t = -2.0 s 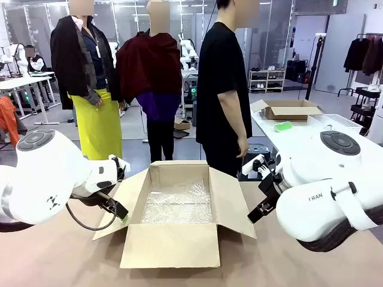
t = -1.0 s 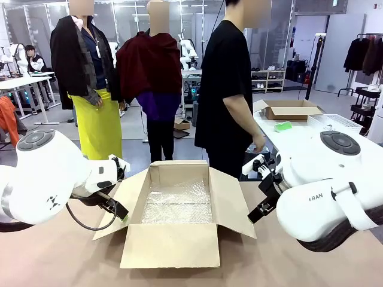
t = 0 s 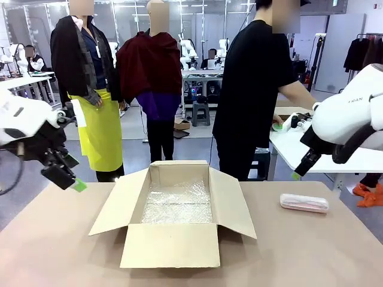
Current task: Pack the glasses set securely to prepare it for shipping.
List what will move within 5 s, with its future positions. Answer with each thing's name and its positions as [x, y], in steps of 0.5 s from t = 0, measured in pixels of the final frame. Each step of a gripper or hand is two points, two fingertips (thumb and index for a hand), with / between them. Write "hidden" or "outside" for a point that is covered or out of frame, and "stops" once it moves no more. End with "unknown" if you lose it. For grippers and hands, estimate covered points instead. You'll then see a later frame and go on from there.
pink glasses case: [304, 203] [304, 203] [304, 203] [304, 203] [304, 203] [304, 203] [304, 203] [304, 203] [304, 189] [303, 172] [273, 165]
green glasses case: [282, 126] [287, 121] [289, 113] [286, 108] [284, 105] [281, 103] [276, 102] [272, 106] [271, 107] stops
hand on the left: outside outside outside [284, 105]/[287, 107] [283, 100]/[286, 103] [281, 99]/[283, 103] [277, 104]/[276, 108] [271, 108]/[269, 113] [270, 110]/[267, 115] stops
hand on the right: [281, 121]/[279, 126] [283, 115]/[280, 119] [283, 109]/[281, 114] [275, 107]/[278, 112] [272, 105]/[276, 109] [271, 102]/[274, 107] [273, 98]/[273, 104] [272, 101]/[270, 107] [272, 103]/[269, 108] stops
robot's left gripper: [83, 188]/[77, 166] [69, 182]/[68, 155] stops
robot's right gripper: [306, 164]/[294, 178] [308, 176]/[306, 190] [312, 177]/[314, 192] [311, 189]/[320, 202] [308, 193]/[316, 205] [303, 197]/[309, 209] [300, 201]/[303, 214] [298, 204]/[300, 211] [299, 195]/[302, 204] [299, 170]/[302, 179] [267, 164]/[271, 172]

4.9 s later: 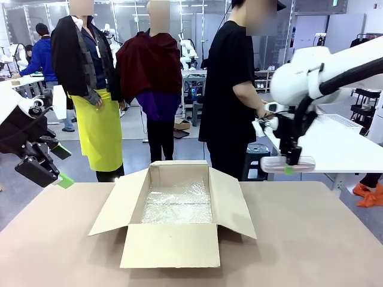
pink glasses case: [288, 164] [214, 166] [186, 178] [184, 195] stops
green glasses case: [269, 108] [272, 109] hidden hidden hidden hidden hidden hidden hidden [295, 198] [295, 198]
hand on the left: [269, 112]/[266, 117] [272, 112]/[269, 118] outside [284, 170]/[281, 173] [278, 178]/[276, 187] [272, 172]/[267, 174] outside outside outside [260, 158]/[254, 161] [288, 155]/[284, 159]
hand on the right: [269, 103]/[268, 109] [275, 106]/[271, 111] outside [274, 112]/[276, 116] [275, 111]/[277, 115] [272, 110]/[274, 115] [272, 110]/[275, 115] [270, 111]/[272, 115] [271, 114]/[269, 118] [273, 117]/[267, 120] outside
robot's right gripper: [281, 166]/[285, 174] [209, 169]/[212, 177] [184, 180]/[184, 188] [182, 195]/[182, 203] [182, 190]/[183, 201] [182, 188]/[182, 200] [182, 188]/[182, 200] [182, 188]/[182, 199] [181, 161]/[178, 173] [199, 156]/[194, 168] [258, 164]/[245, 174]

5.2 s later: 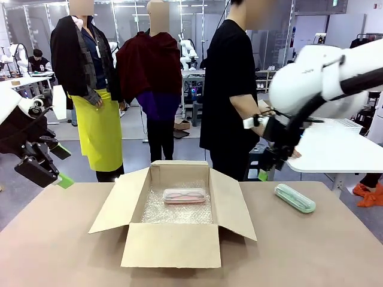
bubble wrap sheet: hidden [280, 142] [276, 137] [275, 137] [278, 132] [283, 131] [294, 134] [303, 137] [311, 141] [315, 143] [305, 142]
hand on the left: [299, 154]/[296, 158] [287, 146]/[282, 151] [284, 139]/[284, 144] [281, 150]/[281, 157] [284, 140]/[282, 147] [296, 137]/[295, 143] [324, 145]/[322, 150] [337, 148]/[336, 153] [347, 151]/[346, 156] [351, 153]/[350, 159] [331, 157]/[327, 162]
hand on the right: outside [278, 131]/[284, 136] [272, 124]/[278, 129] [277, 121]/[275, 128] [281, 118]/[279, 122] [284, 117]/[284, 121] outside outside outside outside outside
robot's right gripper: [279, 172]/[263, 180] [326, 185]/[301, 186] [337, 182]/[310, 185] [338, 183]/[311, 185] [328, 178]/[303, 182] [313, 173]/[290, 177] [306, 176]/[286, 181] [302, 184]/[284, 190] [300, 190]/[283, 195] [300, 196]/[283, 201] [296, 199]/[286, 201]

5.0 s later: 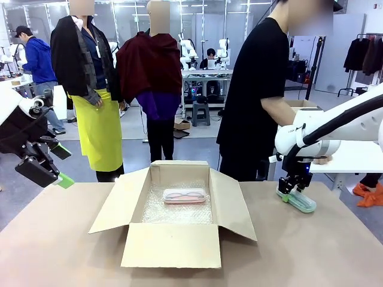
green glasses case: [296, 199] [296, 193] [296, 177] [283, 160] [252, 158] [225, 175] [198, 191] [182, 203] [183, 208] [183, 213] [183, 214]
open cardboard box: [288, 111] [288, 111] [288, 111] [288, 111] [289, 113] [291, 119] [292, 125] [294, 129] [295, 130] stops
bubble wrap sheet: [305, 142] hidden hidden hidden [283, 117] [287, 98] [292, 78] [294, 67] hidden hidden hidden
hand on the left: [331, 157]/[327, 162] outside outside [274, 126]/[273, 130] [267, 116]/[266, 120] [276, 96]/[278, 99] [285, 75]/[289, 78] [292, 66]/[298, 69] [296, 73]/[301, 76] [300, 80]/[305, 83] outside
robot's right gripper: [296, 199]/[286, 201] [297, 198]/[285, 201] [297, 173]/[285, 177] [284, 158]/[278, 164] [231, 158]/[231, 167] [189, 175]/[188, 185] [177, 193]/[175, 203] [180, 203]/[178, 216] [182, 199]/[179, 213] stops

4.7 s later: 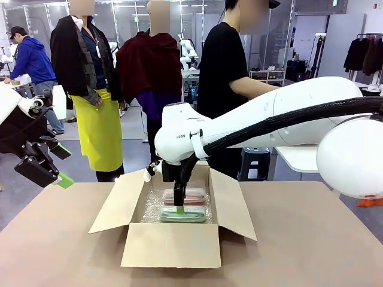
open cardboard box: [297, 130] [298, 130] [298, 130] [299, 128] [297, 127] [292, 127] [288, 127] [285, 127] stops
bubble wrap sheet: hidden hidden hidden [294, 125] [294, 124] [291, 124] [289, 123] [286, 123] stops
hand on the left: outside outside outside outside [294, 122]/[298, 126] [292, 126]/[295, 131] [290, 129]/[292, 136] [289, 131]/[290, 138] stops
robot's left gripper: [70, 184]/[70, 157] [70, 184]/[70, 157] [73, 180]/[70, 156] [86, 155]/[76, 152] [92, 154]/[81, 162] [98, 159]/[89, 172] [98, 167]/[88, 181] [99, 167]/[89, 181] [97, 176]/[91, 192] [106, 184]/[102, 201] [113, 185]/[111, 203]
robot's right gripper: [182, 199]/[180, 213] [182, 199]/[180, 213] [183, 196]/[181, 210] [204, 171]/[203, 186] [241, 163]/[238, 180] [277, 162]/[269, 179] [294, 159]/[285, 176] stops

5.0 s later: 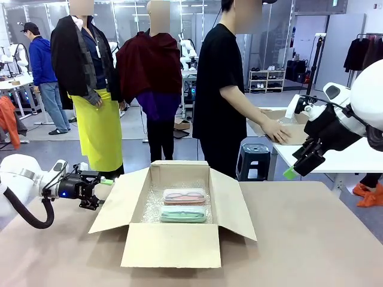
open cardboard box: [177, 212] [177, 212] [172, 211] [167, 211] [152, 210] [120, 210] [98, 209] [94, 210] stops
pink glasses case: [184, 196] [184, 196] [181, 196] [177, 195] [165, 195] [137, 196] [119, 194] [116, 195] stops
green glasses case: [183, 214] [183, 214] [179, 214] [175, 213] [162, 213] [132, 213] [113, 211] [109, 212] stops
open cardboard box: [282, 127] [282, 127] [282, 127] [282, 127] [282, 127] [282, 127] [280, 127] [270, 126] [236, 120] [222, 148] [209, 177]
hand on the left: [288, 132]/[288, 138] [288, 132]/[288, 138] [288, 132]/[288, 138] [288, 132]/[288, 138] [288, 132]/[288, 138] [277, 133]/[279, 143] [270, 133]/[272, 143] [250, 124]/[257, 135] [203, 108]/[214, 112] [185, 119]/[193, 124] [166, 131]/[173, 135]
hand on the right: [262, 112]/[269, 110] [262, 112]/[270, 110] [262, 112]/[270, 110] [262, 112]/[270, 110] [262, 112]/[270, 110] [263, 112]/[271, 111] [262, 114]/[272, 111] [277, 114]/[285, 114] [267, 133]/[267, 139] [252, 147]/[253, 150] [236, 161]/[240, 162]
robot's left gripper: [113, 185]/[111, 203] [117, 195]/[117, 195] [117, 194]/[117, 195] [115, 193]/[115, 194] [95, 191]/[95, 192] [65, 191]/[65, 191] [44, 191]/[44, 192] [36, 183]/[35, 197] [28, 178]/[26, 194] [11, 163]/[3, 182] [21, 164]/[8, 176]

